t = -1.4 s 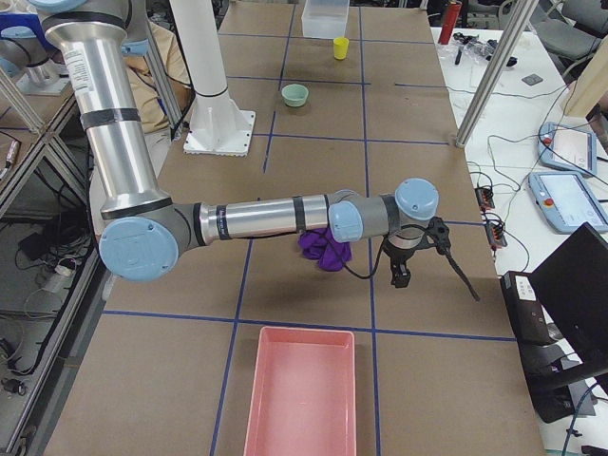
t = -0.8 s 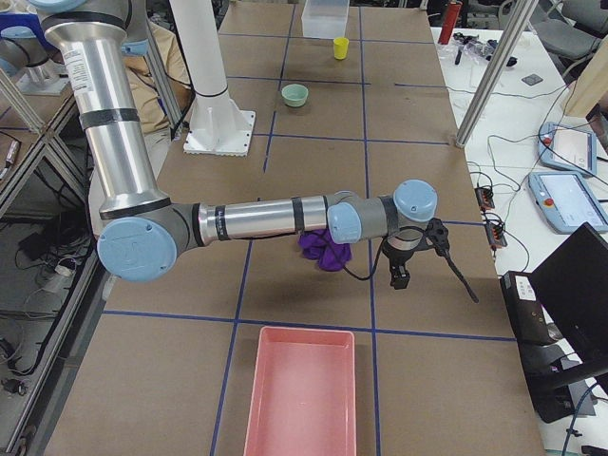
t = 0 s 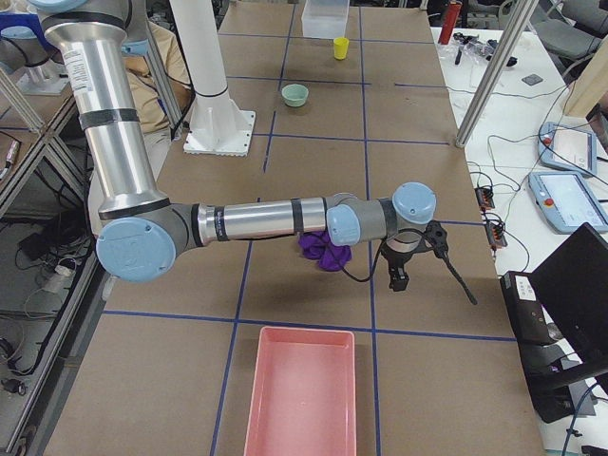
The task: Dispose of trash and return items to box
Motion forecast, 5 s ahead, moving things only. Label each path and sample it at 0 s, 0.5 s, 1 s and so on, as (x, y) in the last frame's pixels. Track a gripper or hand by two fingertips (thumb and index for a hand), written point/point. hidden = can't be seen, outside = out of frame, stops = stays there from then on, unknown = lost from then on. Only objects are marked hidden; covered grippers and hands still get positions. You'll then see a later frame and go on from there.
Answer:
yellow cup: (340, 48) (340, 48) (340, 48) (340, 48) (340, 48) (341, 46) (343, 41) (344, 28) (343, 5) (337, 5) (330, 10)
robot's left gripper: outside (349, 15)/(345, 21) (347, 29)/(345, 37) (344, 39)/(342, 46) (342, 43)/(340, 51) (341, 48)/(339, 53) (342, 47)/(342, 47) (351, 21)/(351, 22) outside (330, 2)/(329, 2) (326, 12)/(325, 12)
robot's right gripper: (386, 256)/(393, 286) (386, 254)/(394, 285) (385, 254)/(393, 284) (385, 254)/(393, 284) (385, 253)/(393, 283) (385, 252)/(393, 282) (385, 245)/(394, 275) (381, 234)/(388, 264) (358, 209)/(360, 237) (352, 206)/(354, 233) (349, 207)/(351, 233)

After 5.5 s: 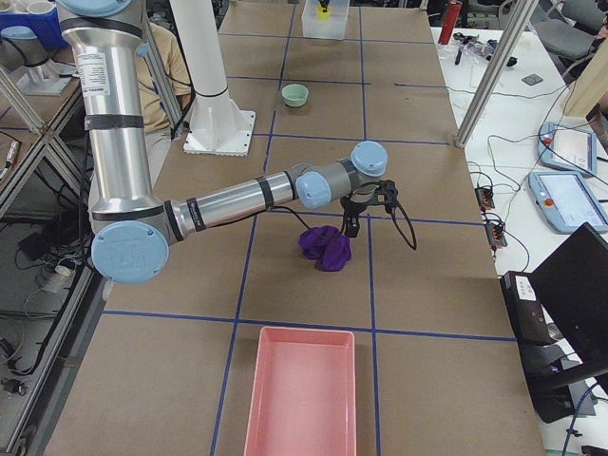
purple cloth: (325, 248) (325, 248) (325, 248) (329, 247) (336, 244) (343, 242) (359, 243) (383, 248) (359, 284) (331, 324) (306, 362)
human hand on the right: outside outside outside outside outside outside outside (152, 102)/(161, 106) (147, 91)/(154, 91) (141, 79)/(146, 74) (137, 69)/(140, 61)
robot's left gripper: (324, 18)/(324, 18) (324, 20)/(324, 20) (334, 14)/(330, 20) (346, 12)/(343, 17) (345, 26)/(343, 30) (330, 48)/(327, 52) (313, 71)/(314, 76) (303, 83)/(304, 89) (296, 88)/(296, 96) (295, 92)/(296, 98) (296, 96)/(296, 97)
robot's right gripper: (347, 208)/(348, 234) (336, 216)/(336, 241) (327, 217)/(328, 241) (328, 217)/(329, 240) (325, 231)/(324, 244) (336, 232)/(335, 233) (370, 219)/(370, 220) (382, 229)/(382, 230) (375, 255)/(376, 256) (342, 306)/(342, 308) (301, 350)/(301, 351)

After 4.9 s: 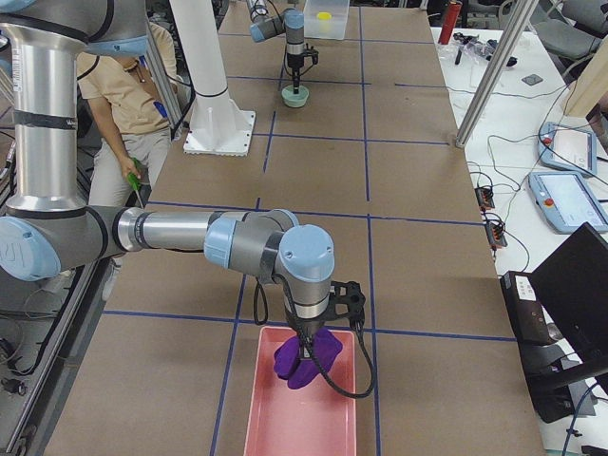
purple cloth: (307, 357) (301, 382) (295, 405) stops
light green bowl: (295, 96) (298, 91) (304, 84) (324, 49) (344, 15) hidden hidden (326, 0) (324, 7) (322, 14) (322, 15)
human hand on the right: (137, 69)/(140, 61) (137, 69)/(140, 61) (138, 72)/(141, 64) (147, 103)/(151, 102) (156, 134)/(161, 140) (154, 140)/(159, 147) stops
robot's left gripper: (296, 95)/(296, 97) (298, 96)/(298, 96) (302, 86)/(302, 87) (322, 56)/(322, 56) (347, 15)/(346, 15) outside outside (328, 0)/(328, 1) (325, 7)/(325, 8) (324, 12)/(323, 12) (336, 2)/(332, 8)
robot's right gripper: (307, 343)/(307, 345) (290, 380)/(290, 381) (292, 376)/(291, 402) (311, 342)/(315, 382) (338, 288)/(344, 323) (354, 253)/(360, 285) (357, 237)/(362, 268) (354, 233)/(359, 264) (352, 235)/(357, 266) stops

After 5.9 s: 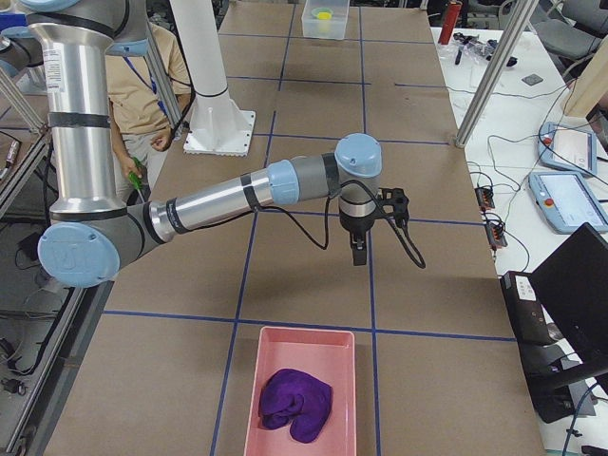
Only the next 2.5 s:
robot's left gripper: outside outside/(343, 6) (340, 1)/(338, 7) outside stops
robot's right gripper: (355, 233)/(359, 264) (358, 236)/(360, 266) (359, 239)/(361, 269) (359, 239)/(361, 269) (356, 243)/(359, 273) (355, 248)/(358, 278)

